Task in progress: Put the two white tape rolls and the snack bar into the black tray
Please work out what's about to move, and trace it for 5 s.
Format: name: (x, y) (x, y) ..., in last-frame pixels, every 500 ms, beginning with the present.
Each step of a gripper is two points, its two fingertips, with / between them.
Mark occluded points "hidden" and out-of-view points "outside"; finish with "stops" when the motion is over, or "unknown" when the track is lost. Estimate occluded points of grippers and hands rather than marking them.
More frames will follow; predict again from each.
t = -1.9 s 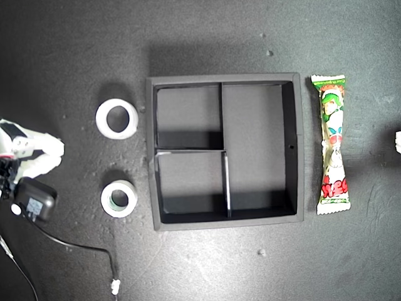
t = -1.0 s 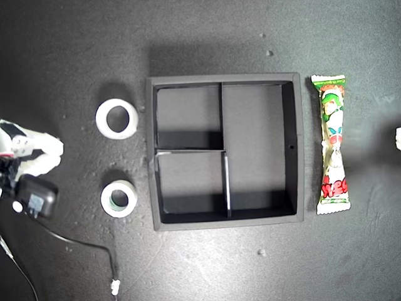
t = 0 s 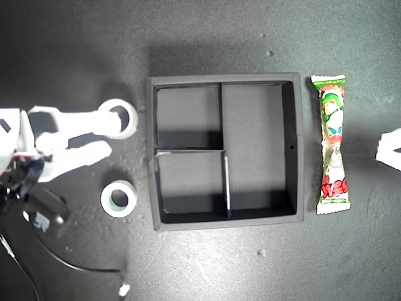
large white tape roll: (117, 119) (115, 119) (115, 118) (152, 127) (177, 122) (188, 121) (199, 121) stops
green wrapped snack bar: (332, 145) (332, 145) (332, 145) (332, 145) (332, 145) (334, 144) (336, 143) (331, 153) (323, 166) (316, 179) (308, 180)
robot's left gripper: (114, 148)/(119, 135) (110, 145)/(116, 132) (111, 133)/(112, 132) (154, 143)/(155, 141) (175, 139)/(176, 138) (179, 149)/(188, 133) (138, 221)/(144, 209) (113, 224)/(118, 214) (112, 223)/(118, 214) (115, 221)/(121, 212) (113, 216)/(118, 207)
robot's right gripper: (370, 154)/(370, 154) (368, 168)/(368, 167) (381, 129)/(381, 128) (384, 173)/(384, 169) (346, 173)/(330, 160) (353, 164)/(330, 144) (340, 154)/(330, 145) (358, 178)/(357, 177) (319, 187)/(319, 185) (316, 184)/(316, 182) (306, 189)/(306, 187)

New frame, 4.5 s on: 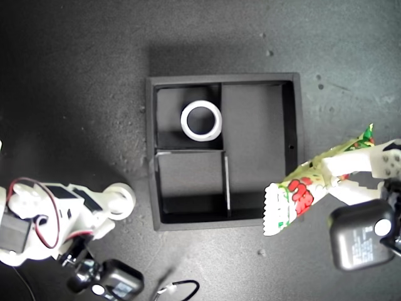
small white tape roll: (118, 201) (116, 196) (113, 191) (124, 189) (153, 191) (182, 194) (186, 198) (187, 190) (184, 173) stops
green wrapped snack bar: (316, 179) (308, 180) (299, 181) (291, 176) (282, 160) (274, 145) (278, 137) (282, 129) (277, 131) (266, 139) (266, 139)
robot's left gripper: (115, 221)/(121, 212) (113, 216)/(118, 207) (111, 204)/(112, 203) (130, 208)/(131, 206) (152, 209)/(153, 208) (180, 207)/(182, 206) (189, 223)/(200, 211) (171, 221)/(183, 206) (129, 199)/(139, 178) (78, 165)/(79, 164) (76, 166)/(76, 166)
robot's right gripper: (316, 184)/(316, 182) (306, 189)/(306, 187) (294, 176)/(294, 174) (281, 167)/(281, 166) (281, 128)/(281, 127) (269, 154)/(269, 154) (272, 155)/(271, 155) (278, 135)/(277, 134) (290, 138)/(269, 129) (320, 152)/(318, 146) (370, 138)/(370, 138)

